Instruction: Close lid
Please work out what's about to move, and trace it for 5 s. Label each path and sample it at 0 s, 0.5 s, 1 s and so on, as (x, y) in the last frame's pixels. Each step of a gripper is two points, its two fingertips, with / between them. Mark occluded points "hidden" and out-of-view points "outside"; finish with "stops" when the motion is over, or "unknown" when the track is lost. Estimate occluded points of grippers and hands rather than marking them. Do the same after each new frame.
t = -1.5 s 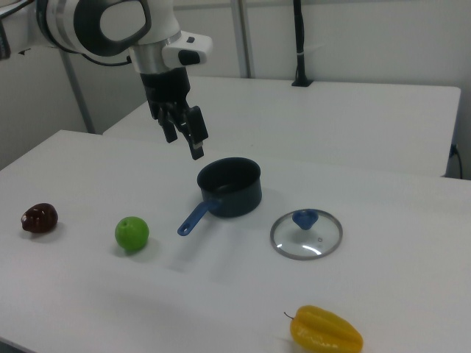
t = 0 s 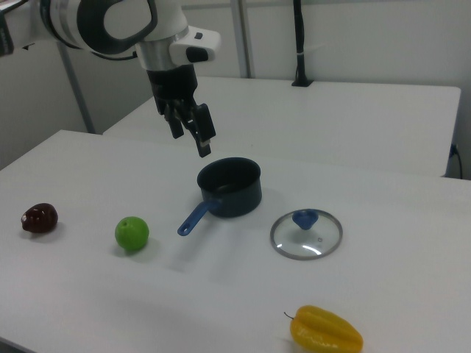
glass lid with blue knob: (306, 234) (306, 234) (306, 234) (306, 234) (306, 234) (306, 234) (306, 234) (306, 234) (306, 225) (305, 214) (304, 203)
gripper: (206, 154)/(181, 137) (253, 152)/(235, 130) (306, 182)/(293, 155) (327, 209)/(320, 181) (324, 227)/(319, 201) (310, 227)/(304, 203) (312, 233)/(306, 210) (313, 232)/(308, 214) (315, 226)/(311, 211) (318, 216)/(313, 200) (310, 199)/(306, 183)

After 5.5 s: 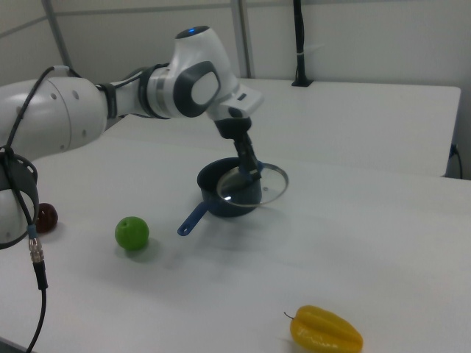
glass lid with blue knob: (252, 185) (243, 180) (234, 176) (229, 174) (230, 174) (228, 172) stops
gripper: (259, 178)/(255, 165) (239, 162)/(237, 150) (233, 171)/(231, 158) (233, 171)/(232, 158) (233, 169)/(232, 156) (232, 166)/(230, 153) (230, 166)/(228, 153) (230, 166)/(227, 154) (229, 167)/(226, 155) (228, 171)/(224, 155) (225, 152)/(219, 133)

